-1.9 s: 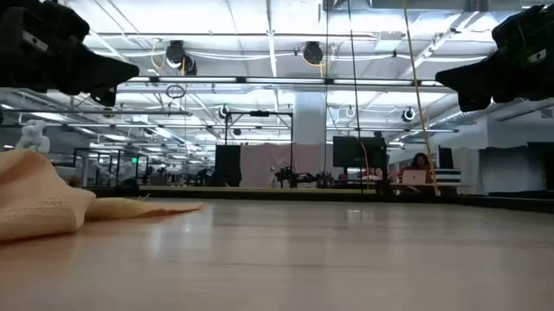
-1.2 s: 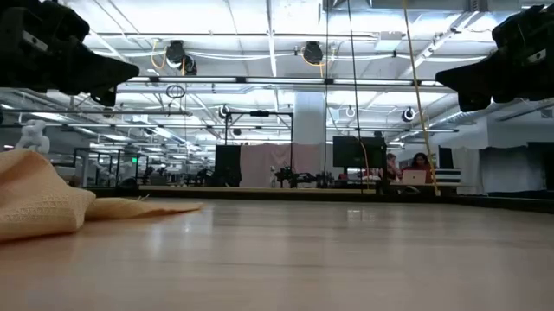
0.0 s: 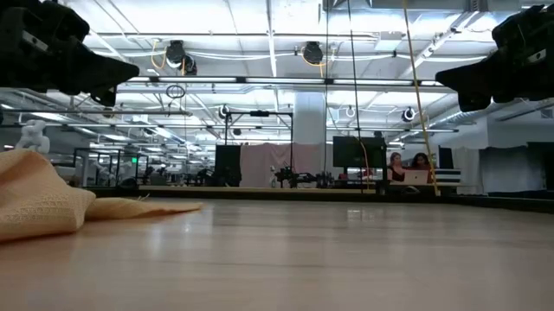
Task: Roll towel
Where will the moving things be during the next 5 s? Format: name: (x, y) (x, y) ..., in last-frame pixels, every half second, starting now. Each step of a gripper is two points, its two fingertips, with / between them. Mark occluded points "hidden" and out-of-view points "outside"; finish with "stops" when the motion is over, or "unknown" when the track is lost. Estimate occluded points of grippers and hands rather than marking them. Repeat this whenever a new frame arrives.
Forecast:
robot's left gripper: (137, 74)/(137, 74) (137, 74)/(137, 74) (137, 74)/(137, 74) (137, 74)/(137, 74) (137, 74)/(137, 74) (138, 75)/(138, 75) (146, 78)/(146, 78) (147, 23)/(147, 23) outside (167, 11)/outside (147, 73)/(136, 58)
robot's right gripper: (436, 79)/(436, 79) (436, 79)/(436, 79) (436, 79)/(436, 79) (436, 79)/(436, 79) (436, 72)/(436, 72) outside outside outside (380, 21)/(380, 21) (384, 70)/(384, 70) (388, 84)/(388, 84)

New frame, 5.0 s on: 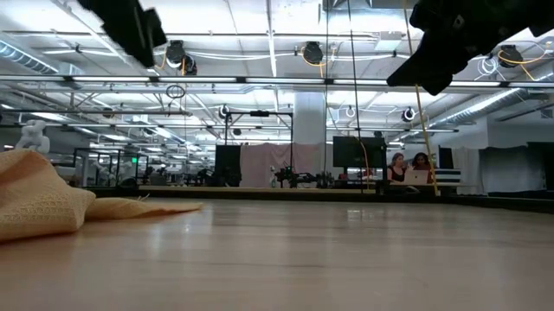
yellow waffle-weave towel: (45, 200) (45, 200) (47, 200) (61, 197) (95, 182) (141, 170) (190, 159) (239, 147) (255, 146) (263, 147) (263, 144)
robot's left gripper: (147, 73)/(136, 58) (142, 144)/(129, 146) (167, 191)/(156, 198) (163, 208)/(162, 209) (208, 153)/(208, 153) (253, 72)/(254, 72) (267, 44)/(267, 43) (275, 27)/(275, 27) (278, 20)/(281, 17) (277, 6)/(284, 2) (280, 4)/(283, 4)
robot's right gripper: (388, 84)/(388, 84) (382, 74)/(382, 74) (384, 78)/(384, 78) (382, 74)/(382, 74) (368, 60)/(368, 60) (326, 69)/(326, 69) (303, 69)/(308, 77) (302, 59)/(303, 63) (296, 43)/(296, 44) (289, 35)/(289, 35) (296, 36)/(296, 36)

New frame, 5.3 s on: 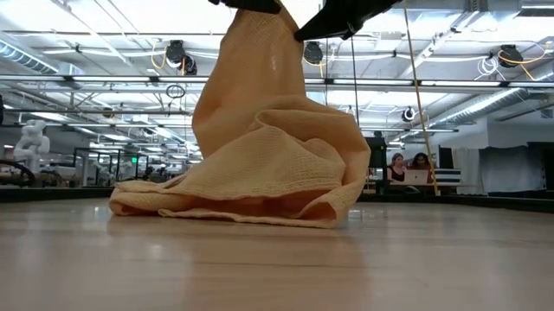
yellow waffle-weave towel: (262, 143) (268, 136) (281, 129) (283, 134) (277, 134) (273, 138) (264, 141) (253, 143) (249, 143) (257, 141) (263, 143)
robot's left gripper: (278, 11)/(279, 11) outside outside outside outside outside outside outside outside outside outside
robot's right gripper: (297, 38)/(297, 38) (324, 58)/(324, 61) (353, 23)/(347, 39) (387, 118)/(380, 127) (368, 133)/(369, 139) (357, 129)/(351, 137) (420, 145)/(397, 164) (414, 171)/(401, 179) (413, 199)/(406, 202) (411, 178)/(409, 178) (370, 122)/(370, 122)

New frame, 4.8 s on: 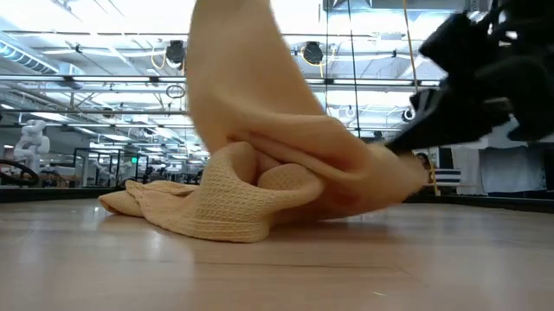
yellow waffle-weave towel: (261, 141) (266, 147) (254, 146) (240, 150) (239, 151) (251, 141) (267, 126) (271, 132) (274, 138) (281, 142) (303, 140)
robot's right gripper: (384, 146)/(384, 145) (400, 144)/(399, 144) (429, 166)/(416, 169) (316, 111)/(312, 122) (281, 195)/(277, 201) (310, 155)/(310, 155) (364, 21)/(364, 21) (486, 60)/(481, 64) (541, 113)/(500, 124) (439, 179)/(424, 172) outside/(515, 132)

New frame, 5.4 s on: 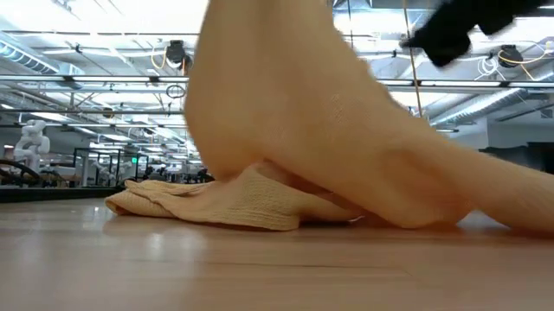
yellow waffle-weave towel: (320, 138) (331, 136) (342, 134) (351, 133) (359, 134) (367, 134) (383, 141) (403, 152) (413, 154) stops
robot's left gripper: outside outside outside (230, 71)/(240, 71) (212, 129)/(224, 131) (278, 12)/(294, 12) outside outside (377, 15)/(386, 4) (407, 23)/(416, 24) (417, 13)/(417, 13)
robot's right gripper: (408, 25)/(399, 37) outside outside outside outside outside outside (406, 5)/(406, 5) (441, 16)/(441, 16) (435, 9)/(435, 9) (434, 9)/(434, 9)

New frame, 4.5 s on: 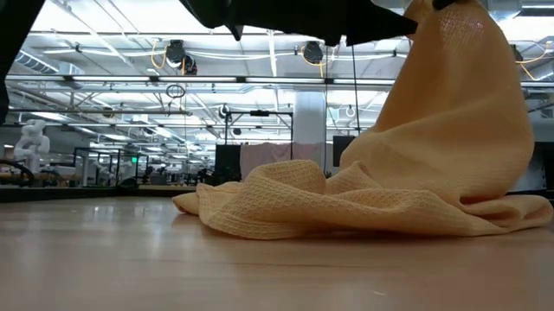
yellow waffle-weave towel: (413, 152) (411, 152) (402, 155) (367, 150) (349, 150) (342, 150) (327, 145) (326, 127) (321, 123) (311, 143) (307, 150)
robot's left gripper: (407, 23)/(416, 24) (417, 13)/(417, 13) (382, 20)/(382, 20) outside outside outside outside outside outside outside outside
robot's right gripper: (435, 9)/(435, 9) (434, 9)/(434, 9) (435, 18)/(425, 23) (435, 105)/(419, 108) (383, 149)/(379, 147) (381, 202)/(375, 200) (374, 153)/(374, 153) outside (403, 5)/(403, 5) (453, 68)/(450, 71) outside

